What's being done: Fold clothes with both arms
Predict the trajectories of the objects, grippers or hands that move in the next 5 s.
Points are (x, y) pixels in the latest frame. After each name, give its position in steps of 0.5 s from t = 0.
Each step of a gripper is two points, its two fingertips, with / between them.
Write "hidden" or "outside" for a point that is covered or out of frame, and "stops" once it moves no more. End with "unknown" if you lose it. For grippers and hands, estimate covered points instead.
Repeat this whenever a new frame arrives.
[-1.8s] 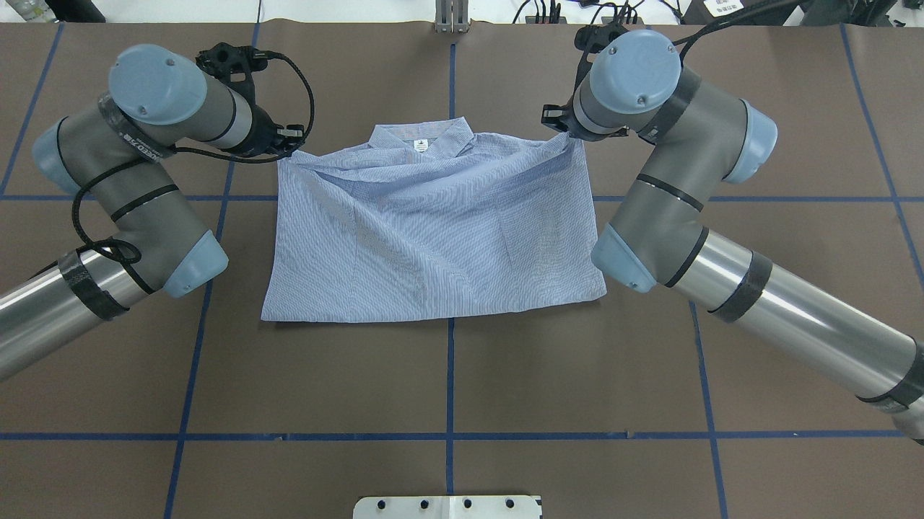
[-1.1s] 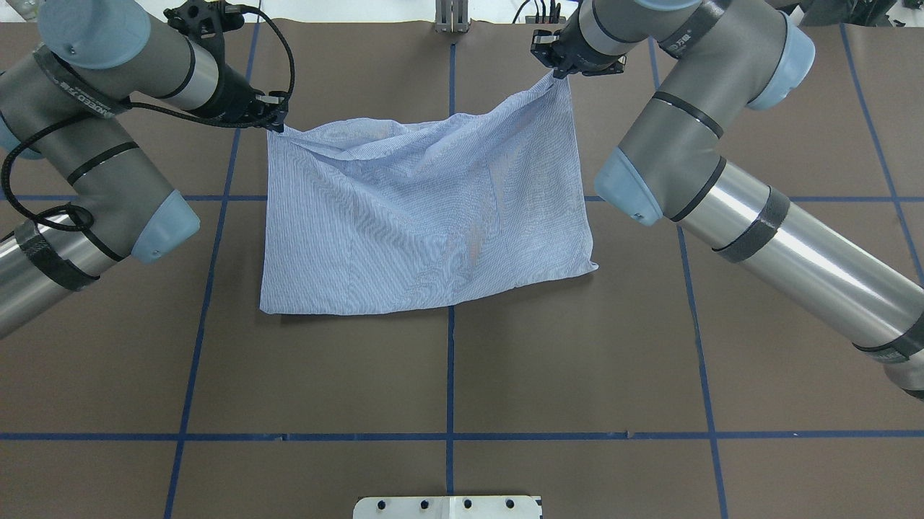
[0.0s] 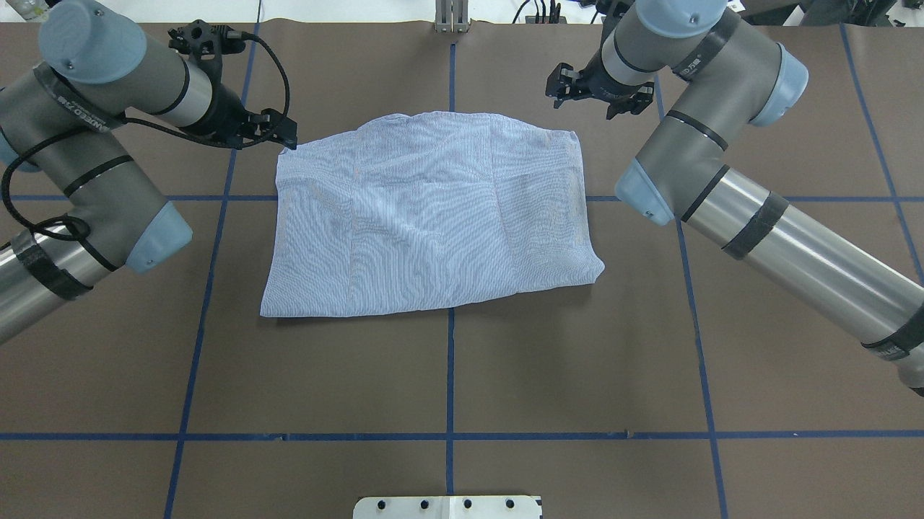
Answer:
light blue striped shirt: (430, 216) (430, 216) (430, 216) (430, 216) (430, 216) (430, 216) (424, 218) (403, 205) (389, 190) (382, 183) (376, 176)
robot's left gripper: (248, 146)/(293, 147) (246, 226)/(295, 230) (259, 278)/(307, 280) (265, 297)/(308, 300) (263, 309)/(300, 312) (283, 313)/(290, 314) (266, 307)/(267, 307) (223, 210)/(224, 210) (239, 112)/(240, 112) (237, 78)/(249, 79) (195, 90)/(238, 91)
robot's right gripper: (559, 105)/(604, 114) (573, 104)/(624, 111) (575, 105)/(626, 112) (573, 103)/(625, 111) (574, 102)/(626, 110) (574, 102)/(626, 110) (577, 105)/(629, 112) (576, 106)/(628, 114) (571, 108)/(623, 116) (539, 123)/(591, 137) (486, 188)/(534, 217)

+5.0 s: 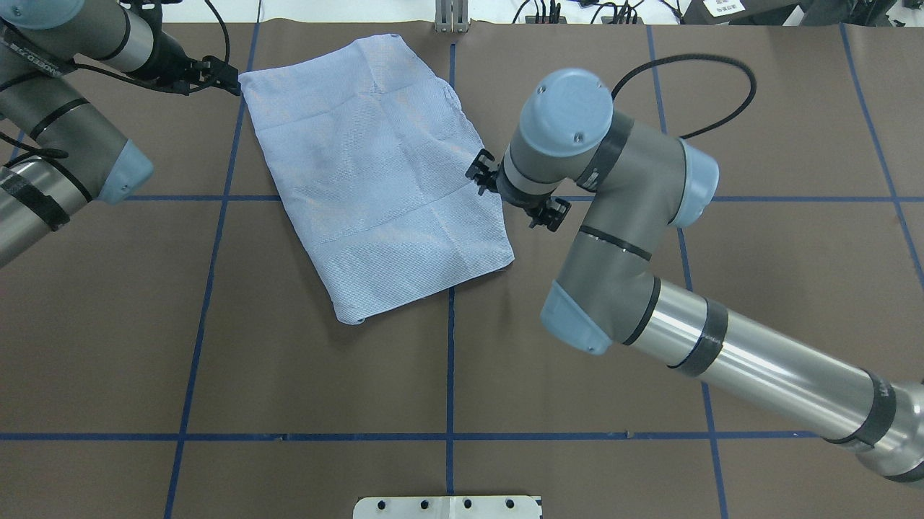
light blue striped shirt: (375, 176) (375, 176) (375, 176) (375, 176) (375, 176) (375, 176) (373, 176) (383, 189) (393, 204) stops
robot's left gripper: (194, 91)/(238, 92) (190, 95)/(237, 96) (191, 96)/(238, 96) (192, 95)/(239, 95) (192, 95)/(239, 95) (192, 95)/(239, 95) (195, 95)/(242, 95) (239, 164)/(285, 159) (290, 298)/(335, 282) (342, 355)/(379, 328) (360, 356)/(389, 334)
robot's right gripper: (485, 192)/(532, 221) (469, 240)/(505, 272) (464, 235)/(494, 264) (461, 235)/(492, 263) (465, 240)/(496, 267) (470, 248)/(487, 262) (471, 252)/(472, 252) (478, 256)/(479, 257) (494, 275)/(495, 276) stops

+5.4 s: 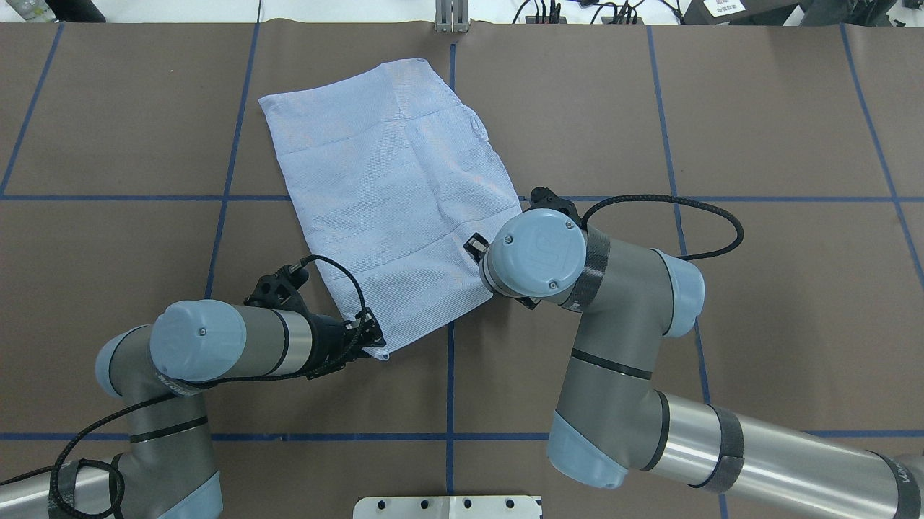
light blue striped shirt: (396, 205) (405, 218) (419, 245) (435, 274) (445, 289) (442, 276) (432, 254) (422, 221) (423, 204) (428, 193) (429, 190)
robot's left gripper: (369, 351)/(385, 338) (386, 347)/(386, 347) (411, 391)/(411, 390) (397, 421)/(398, 421) (388, 334)/(389, 333) (377, 251)/(378, 251) (367, 218)/(368, 218) (357, 180)/(358, 180) (359, 141)/(360, 141) (351, 132)/(360, 130) (255, 113)/(302, 114)
robot's right gripper: (495, 276)/(495, 277) (502, 291)/(502, 291) (520, 370)/(521, 371) (547, 381)/(548, 382) (521, 319)/(522, 319) (502, 253)/(503, 253) (485, 206)/(486, 206) (486, 185)/(486, 185) (486, 161)/(487, 162) (486, 155)/(495, 159) (514, 115)/(564, 125)

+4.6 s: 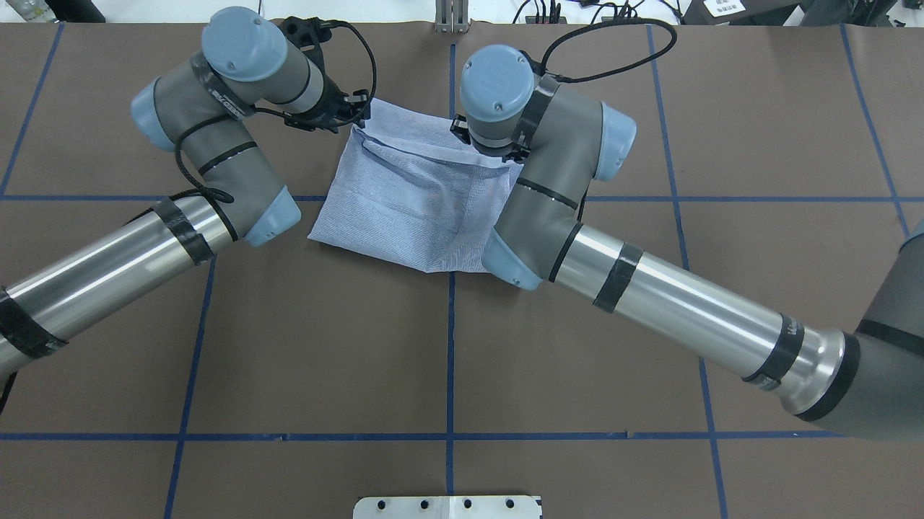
robot's left gripper: (341, 128)/(359, 125) (226, 106)/(274, 111) (49, 73)/(99, 97) outside outside outside outside outside outside stops
robot's right gripper: (486, 151)/(502, 156) (533, 107)/(588, 115) (710, 105)/(770, 98) (904, 176)/outside outside outside outside outside stops

